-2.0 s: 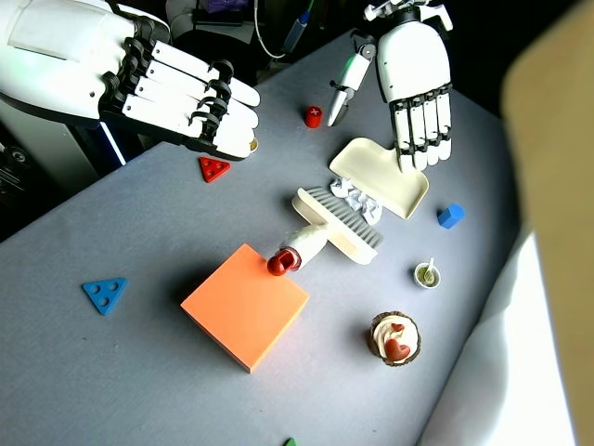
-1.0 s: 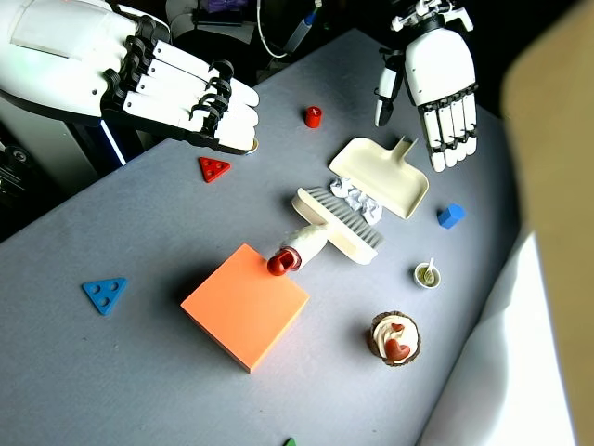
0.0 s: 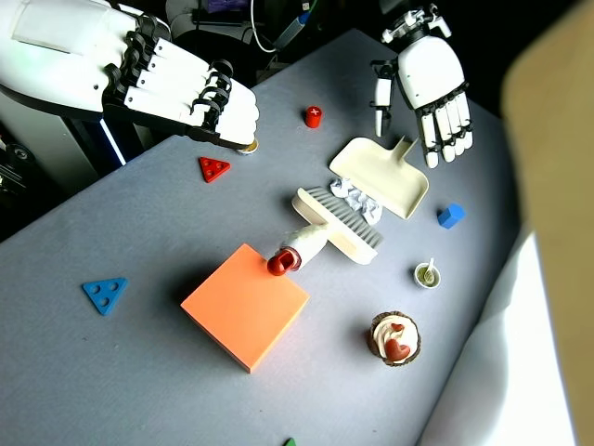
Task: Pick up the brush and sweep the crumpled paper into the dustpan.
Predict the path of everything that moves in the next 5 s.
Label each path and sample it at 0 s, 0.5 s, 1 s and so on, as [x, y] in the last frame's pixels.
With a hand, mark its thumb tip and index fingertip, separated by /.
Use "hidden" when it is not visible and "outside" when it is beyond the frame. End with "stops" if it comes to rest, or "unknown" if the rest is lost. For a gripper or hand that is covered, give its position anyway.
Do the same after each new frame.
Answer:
cream dustpan: [381, 177] [381, 177] [381, 177] [381, 177] [381, 177] [381, 177] [378, 174] [366, 164] [366, 168] [372, 171] [374, 178]
left robot hand: [188, 113]/[253, 100] [188, 113]/[253, 100] [188, 113]/[252, 100] [187, 113]/[251, 100] [187, 113]/[252, 100] [187, 112]/[252, 98] [188, 110]/[251, 95] [190, 112]/[255, 98] [197, 130]/[268, 126] [208, 176]/[288, 168] [219, 207]/[308, 203]
right robot hand: [381, 135]/[432, 166] [380, 135]/[429, 166] [379, 135]/[425, 165] [378, 136]/[422, 165] [376, 139]/[415, 167] [377, 141]/[412, 166] [385, 144]/[408, 162] [382, 139]/[402, 156] [384, 143]/[402, 159] [390, 144]/[409, 159] [394, 151]/[413, 167]

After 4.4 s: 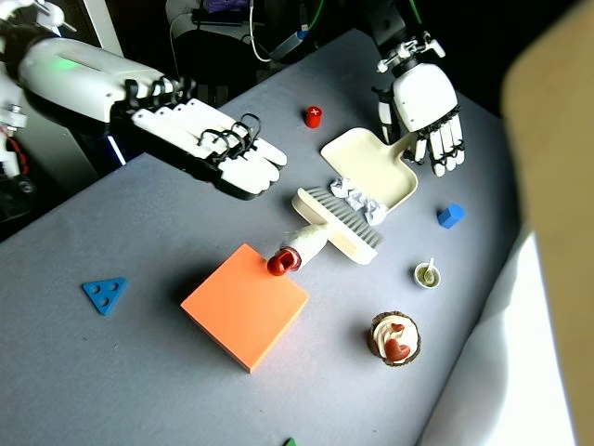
cream dustpan: [371, 169] [374, 177] [377, 182] [384, 184] [390, 186] [388, 188] [385, 190] [385, 190] [383, 192] stops
crumpled paper ball: [356, 199] [355, 199] [355, 200] [355, 200] [355, 200] [354, 199] [353, 198] [354, 198] [352, 199] [354, 193] [357, 186]
crumpled paper ball: [375, 213] [373, 212] [372, 212] [372, 212] [373, 212] [371, 210] [368, 208] [368, 208] [364, 206] [369, 196] [374, 186]
orange box: [245, 308] [245, 308] [245, 308] [245, 308] [245, 308] [245, 308] [245, 308] [245, 308] [245, 308] [250, 314] [255, 321]
left robot hand: [206, 169]/[284, 161] [217, 201]/[304, 196] [232, 223]/[325, 219] [253, 231]/[345, 221] [275, 239]/[366, 224] [283, 242]/[381, 232] [291, 244]/[395, 236] [296, 247]/[393, 246] [297, 255]/[374, 257] [300, 266]/[353, 260] [304, 278]/[331, 263]
right robot hand: [390, 143]/[408, 158] [393, 150]/[412, 166] [398, 155]/[417, 170] [405, 155]/[424, 171] [412, 156]/[431, 171] [411, 159]/[429, 174] [407, 161]/[427, 176] [408, 162]/[427, 176] [406, 163]/[424, 177] [403, 163]/[421, 177] [400, 163]/[418, 177]

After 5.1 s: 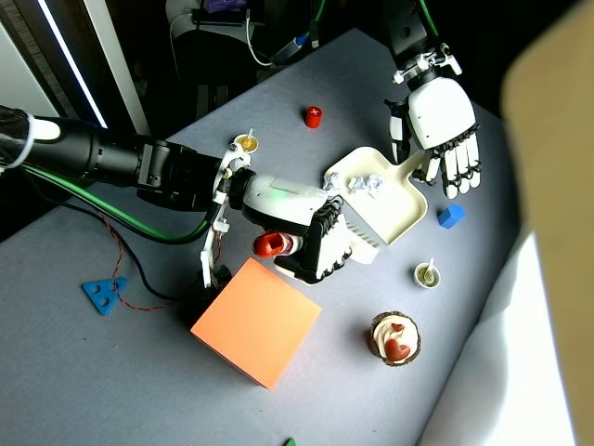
cream brush with red handle tip: [317, 237] [322, 224] [323, 213] [324, 206] [333, 202] [347, 197] [365, 187] [354, 186] [316, 184] [324, 195] [333, 195]
left robot hand: [304, 281]/[327, 264] [313, 271]/[325, 251] [313, 262]/[321, 240] [312, 256]/[320, 233] [325, 251]/[330, 230] [341, 243]/[344, 223] [358, 233]/[362, 213] [347, 236]/[353, 215] [312, 239]/[317, 218] [317, 246]/[322, 225] [329, 245]/[332, 224]

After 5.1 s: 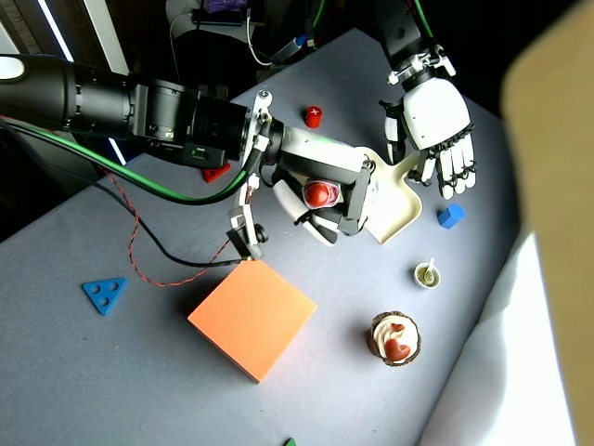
cream brush with red handle tip: [334, 194] [350, 196] [346, 200] [334, 201] [337, 198] [344, 203] [353, 199] [364, 197] [356, 195] [344, 193] [337, 193]
left robot hand: [331, 243]/[334, 223] [347, 246]/[350, 225] [341, 250]/[346, 229] [330, 251]/[335, 230] [333, 245]/[338, 226] [338, 253]/[344, 233] [346, 247]/[352, 229] [355, 243]/[361, 225] [350, 245]/[355, 225] [341, 249]/[346, 227] [335, 251]/[341, 228]

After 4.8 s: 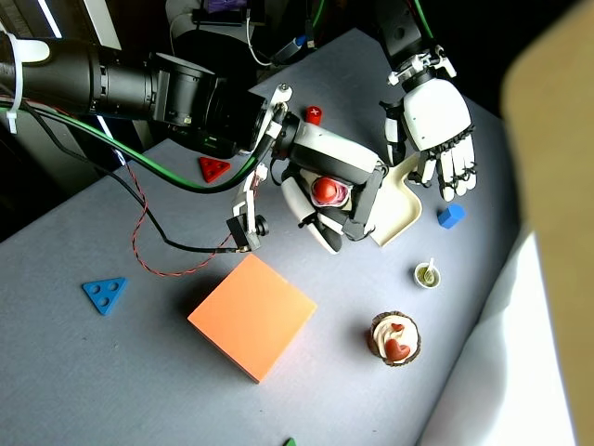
cream brush with red handle tip: [337, 192] [338, 194] [351, 188] [357, 183] [360, 181] [348, 191] [337, 201] [334, 203] [344, 193] [354, 183] [360, 177]
left robot hand: [335, 251]/[341, 228] [336, 250]/[342, 228] [350, 240]/[354, 218] [356, 235]/[361, 214] [358, 234]/[364, 212] [344, 244]/[350, 223] [330, 255]/[335, 233] [326, 256]/[332, 235] [339, 244]/[344, 223] [352, 232]/[357, 212] [359, 226]/[364, 205]

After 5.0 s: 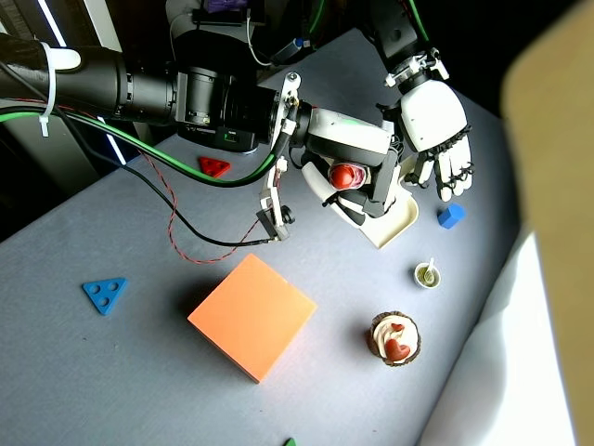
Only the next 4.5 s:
cream brush with red handle tip: [360, 177] [373, 170] [367, 184] [329, 196] [292, 209] [270, 215] [260, 217] [249, 219] [244, 232] [243, 235]
left robot hand: [359, 226]/[364, 205] [371, 219]/[377, 198] [356, 242]/[364, 221] [314, 249]/[328, 230] [272, 256]/[293, 239] [255, 250]/[285, 239] [255, 235]/[295, 233] [255, 220]/[305, 227] [233, 207]/[286, 200] [198, 201]/[255, 197]
right robot hand: [390, 166]/[409, 180] [387, 165]/[407, 178] [386, 165]/[407, 178] [386, 165]/[406, 178] [385, 165]/[406, 178] [390, 166]/[416, 183] [397, 166]/[433, 190] [405, 167]/[450, 196] [399, 167]/[446, 202] [396, 167]/[444, 200]

